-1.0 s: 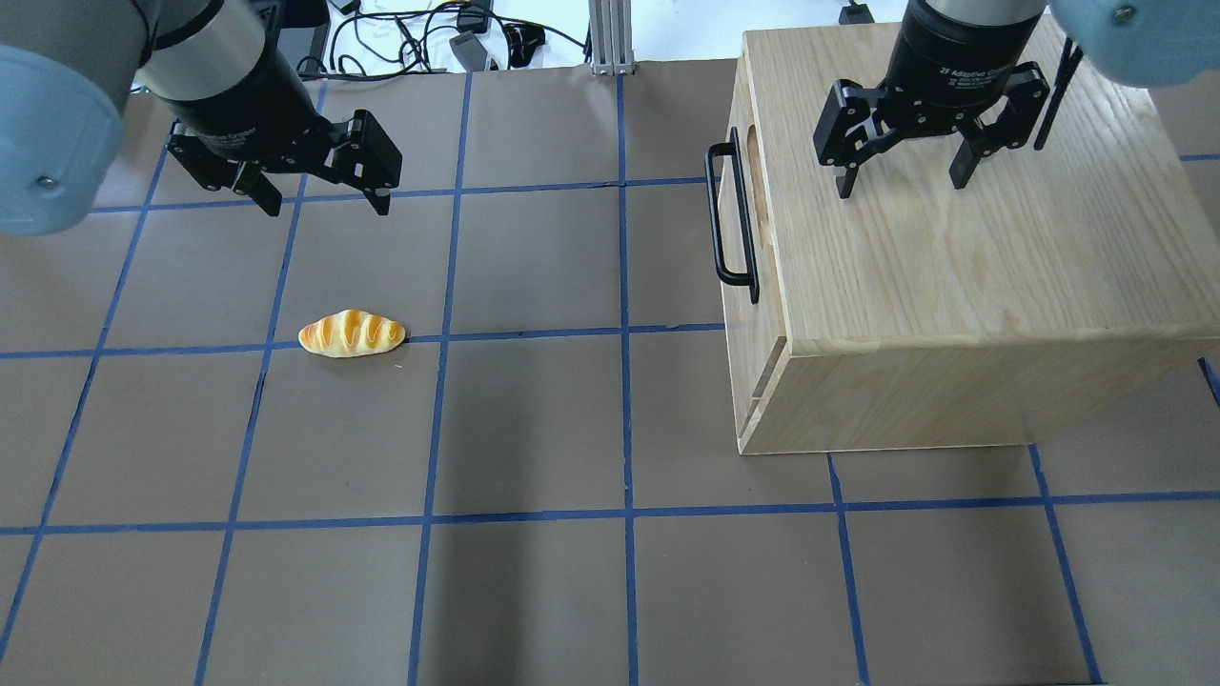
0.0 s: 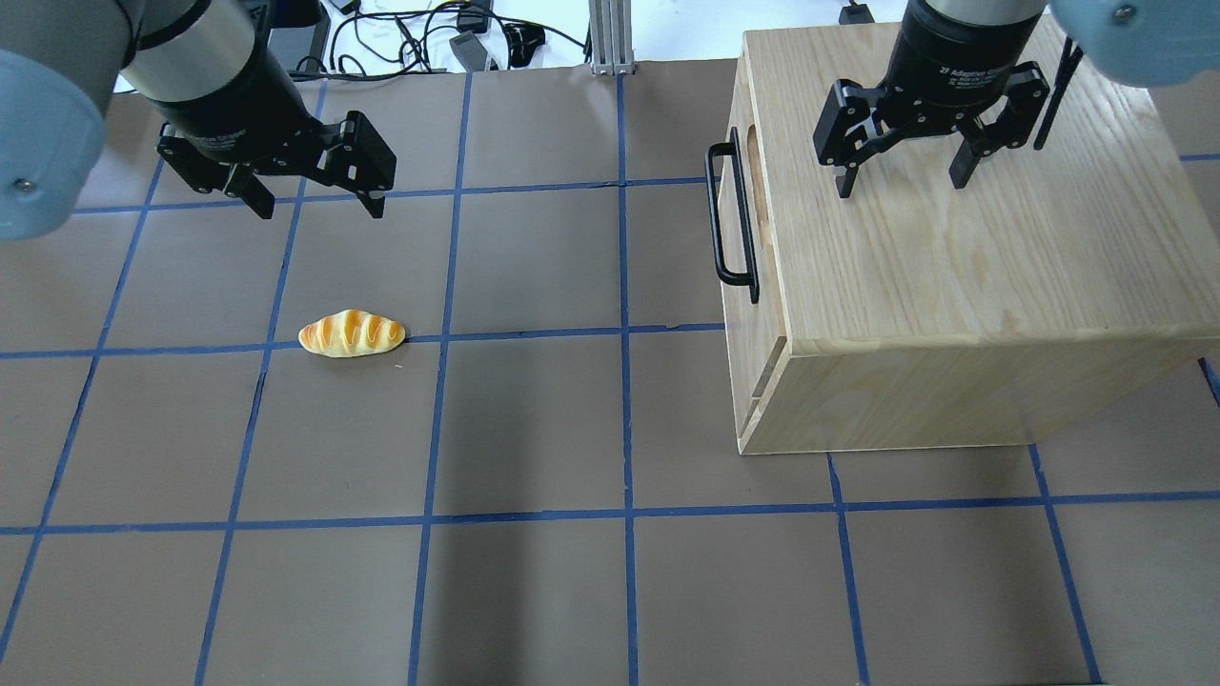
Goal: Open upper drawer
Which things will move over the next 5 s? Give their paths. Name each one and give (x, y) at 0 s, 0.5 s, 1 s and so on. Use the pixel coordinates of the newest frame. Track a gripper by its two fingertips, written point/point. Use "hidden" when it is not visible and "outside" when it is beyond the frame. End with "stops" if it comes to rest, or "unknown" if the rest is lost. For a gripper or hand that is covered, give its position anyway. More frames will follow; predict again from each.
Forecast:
wooden upper drawer with black handle: (877, 227) (877, 227) (877, 227) (877, 227) (877, 227) (877, 227) (877, 227) (877, 227) (862, 227) (844, 227) (805, 228)
robot's left gripper: (277, 210)/(378, 209) (281, 212)/(381, 210) (370, 202)/(457, 182) (514, 203)/(590, 177) (611, 226)/(685, 195) (642, 238)/(716, 204) (651, 242)/(726, 208) (651, 247)/(725, 214) (635, 245)/(709, 220) (615, 238)/(691, 219) (573, 229)/(649, 213)

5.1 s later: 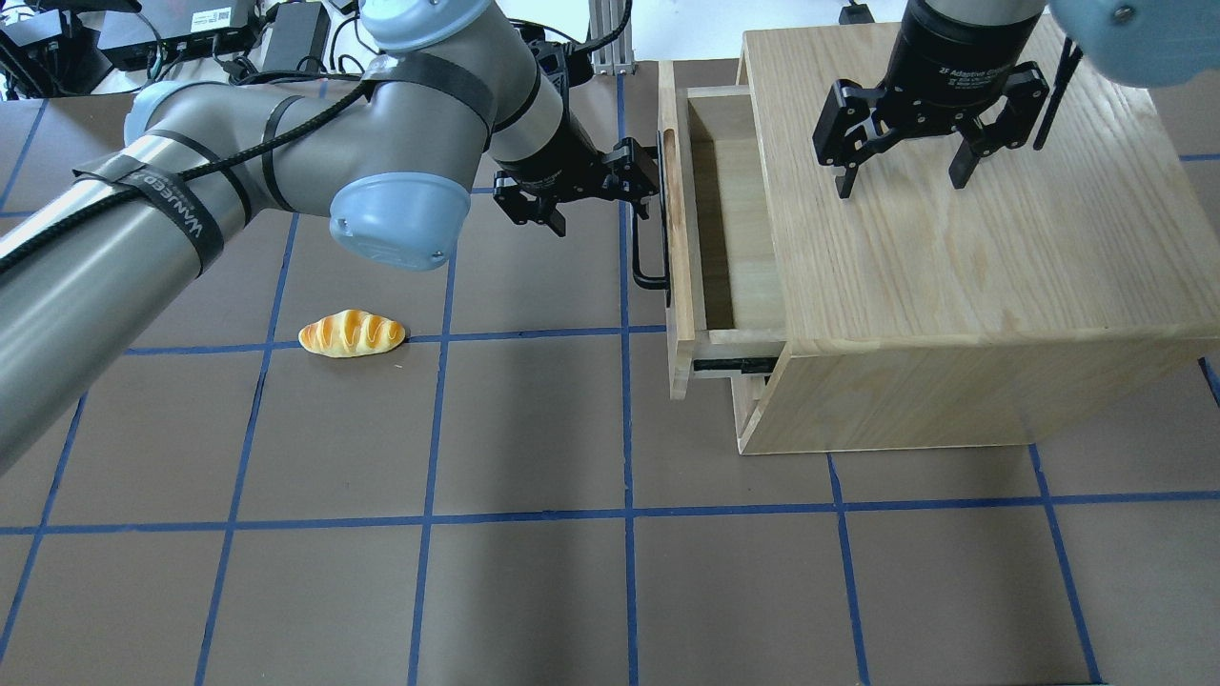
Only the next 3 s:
wooden upper drawer with black handle: (797, 229) (745, 231) (713, 231) (687, 232) stops
robot's left gripper: (566, 229)/(642, 214) (519, 233)/(593, 217) (487, 231)/(561, 214) (460, 230)/(534, 211) (403, 221)/(481, 198) (234, 197)/(336, 185) (184, 185)/(296, 180)

